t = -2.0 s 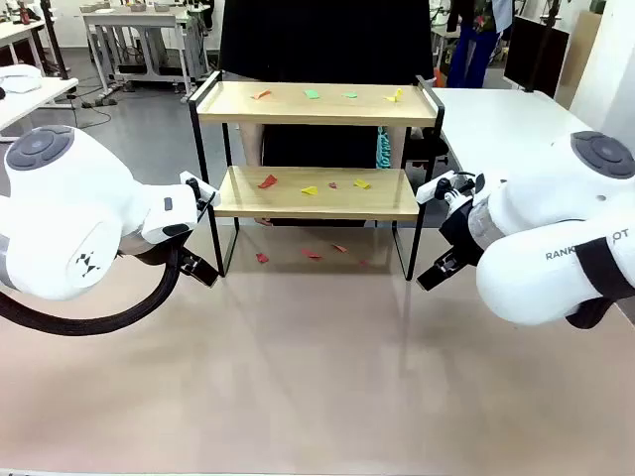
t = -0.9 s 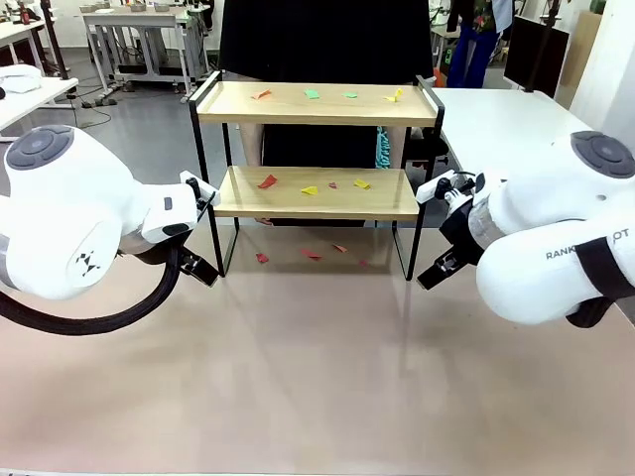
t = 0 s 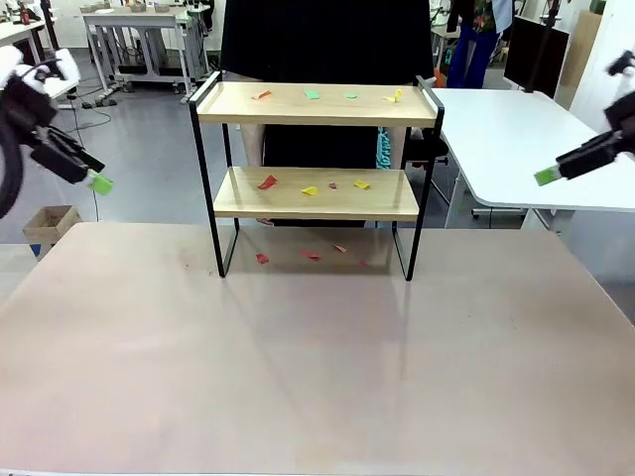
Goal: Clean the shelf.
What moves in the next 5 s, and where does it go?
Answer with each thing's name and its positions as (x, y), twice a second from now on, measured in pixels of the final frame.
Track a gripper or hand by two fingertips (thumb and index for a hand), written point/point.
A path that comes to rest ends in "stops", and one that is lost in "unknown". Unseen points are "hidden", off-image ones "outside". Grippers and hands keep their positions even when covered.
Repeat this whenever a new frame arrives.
turquoise microfiber duster: (383, 159) (383, 159) (383, 159) (383, 159) (383, 159) (383, 159) (383, 159) (383, 159) (389, 159) (418, 148) (447, 136)
hand on the left: (269, 213)/(273, 224) (269, 213)/(273, 224) (269, 213)/(273, 224) (269, 213)/(273, 224) (269, 213)/(273, 224) (269, 213)/(273, 224) (269, 213)/(273, 224) (269, 213)/(273, 224) (269, 212)/(272, 223) (272, 207)/(271, 219) (274, 201)/(271, 215)
robot's left gripper: (105, 190)/(101, 170) (103, 196)/(110, 175) (99, 195)/(106, 173) (90, 182)/(95, 162) (91, 198)/(101, 174) (85, 198)/(93, 172) (82, 177)/(90, 152) (92, 173)/(100, 150) stops
robot's right gripper: (558, 168)/(540, 180) (570, 194)/(568, 205) (572, 185)/(569, 198) (567, 193)/(570, 208) (560, 186)/(570, 204) (571, 177)/(584, 192) (575, 171)/(587, 185) stops

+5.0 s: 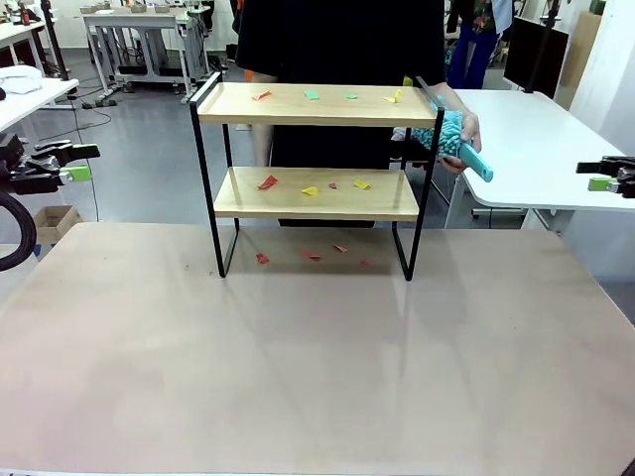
turquoise microfiber duster: (447, 136) (449, 130) (453, 122) (454, 123) (456, 124) stops
hand on the right: (464, 138)/(455, 171) (465, 132)/(456, 166) (469, 125)/(458, 160) (469, 127)/(458, 160) (470, 128)/(459, 161) (470, 128)/(459, 162) stops
robot's right gripper: (577, 170)/(589, 183) (577, 170)/(589, 183) (577, 168)/(590, 181) (607, 98)/(613, 103) (570, 91)/(547, 97) (551, 103)/(518, 114) (550, 106)/(517, 115) (538, 132)/(498, 140) (528, 146)/(487, 153) (514, 160)/(473, 166) (488, 167)/(482, 168)

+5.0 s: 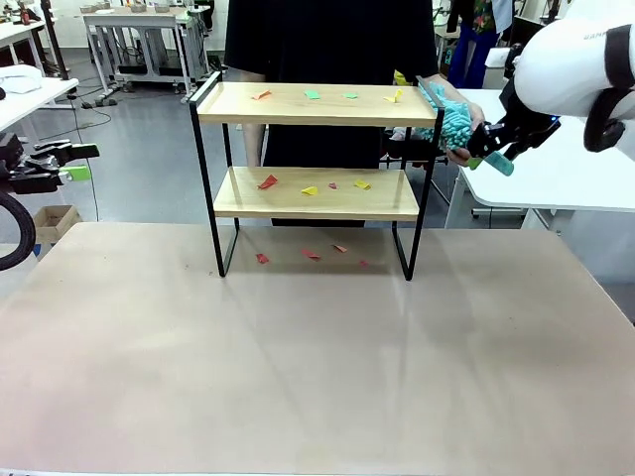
turquoise microfiber duster: (459, 126) (460, 126) (463, 132) (463, 135) (463, 136) (469, 135) (502, 133) (555, 166) (578, 219) (563, 289) (561, 307)
hand on the right: (474, 130)/(461, 164) (475, 128)/(462, 163) (486, 148)/(481, 175) (463, 167)/(463, 187) (419, 183)/(421, 201) (383, 196)/(387, 211) stops
robot's right gripper: (488, 167)/(482, 168) (488, 167)/(483, 167) (495, 164)/(489, 164) (495, 167)/(489, 168) (495, 168)/(489, 168) (495, 168)/(489, 168) (549, 157)/(543, 158) outside/(631, 186) outside outside outside

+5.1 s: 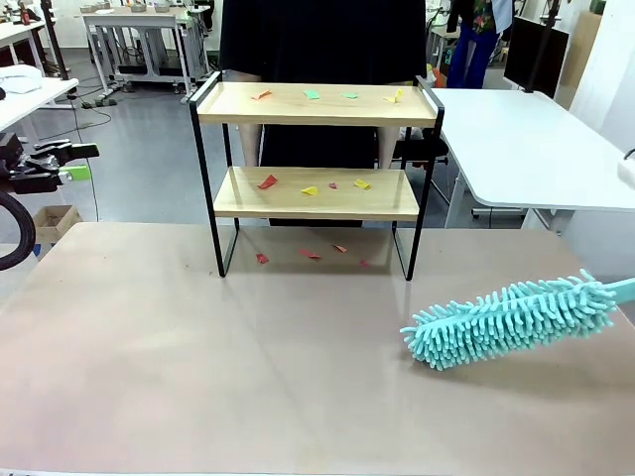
turquoise microfiber duster: (561, 308) (561, 308) (561, 308) (561, 308) (561, 308) (532, 298) (450, 286) (390, 281) (360, 279) (334, 277) (303, 265)
hand on the left: (261, 199)/(258, 213) (279, 205)/(273, 220) (340, 211)/(341, 233) (352, 212)/(355, 235) (353, 212)/(355, 235) (353, 212)/(355, 235) (340, 202)/(340, 223) (303, 197)/(301, 214) (265, 199)/(262, 213) stops
hand on the right: (380, 196)/(384, 211) (380, 196)/(384, 211) (382, 196)/(386, 211) (388, 196)/(392, 211) (394, 196)/(398, 211) (388, 196)/(392, 211) (382, 196)/(386, 211) (380, 196)/(384, 211) (379, 196)/(383, 211) (379, 196)/(383, 211) outside
robot's right gripper: outside outside outside outside outside outside (545, 286)/(546, 289) (441, 297)/(438, 300) (443, 299)/(440, 302) (395, 304)/(390, 306) (354, 297)/(349, 298)

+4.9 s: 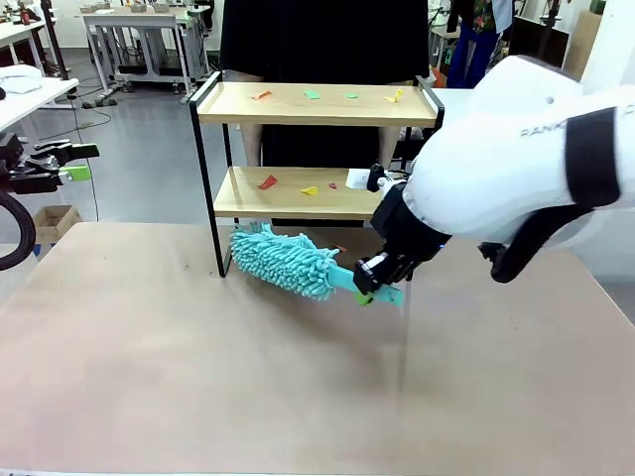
turquoise microfiber duster: (309, 269) (287, 253) (282, 247) (279, 243) (276, 240) (262, 241) (250, 244) (246, 250) (246, 257) (272, 259) (314, 258)
robot's right gripper: (362, 300)/(356, 301) (324, 284)/(318, 285) (315, 287)/(308, 287) (316, 286)/(310, 286) (299, 271)/(293, 271) (267, 275)/(260, 274) (253, 280)/(246, 279) (250, 296)/(244, 295) (249, 298)/(243, 298) (269, 302)/(263, 301) (310, 300)/(304, 299)

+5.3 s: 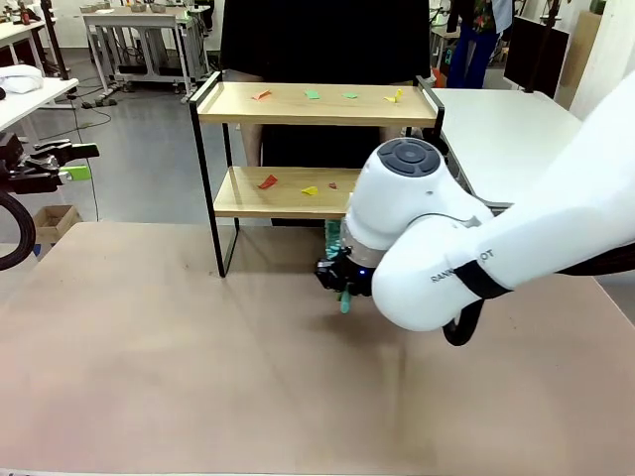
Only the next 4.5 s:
turquoise microfiber duster: (339, 258) (371, 256) (396, 255) (390, 250) (376, 253) (375, 253) (378, 255) (406, 266) (479, 294) (551, 322)
robot's right gripper: (342, 300)/(336, 298) (391, 307)/(385, 306) (408, 300)/(401, 299) (397, 294)/(390, 292) (391, 298)/(384, 297) (407, 283)/(400, 283) (416, 286)/(410, 286) (471, 294)/(466, 295) (598, 322)/(594, 325) outside

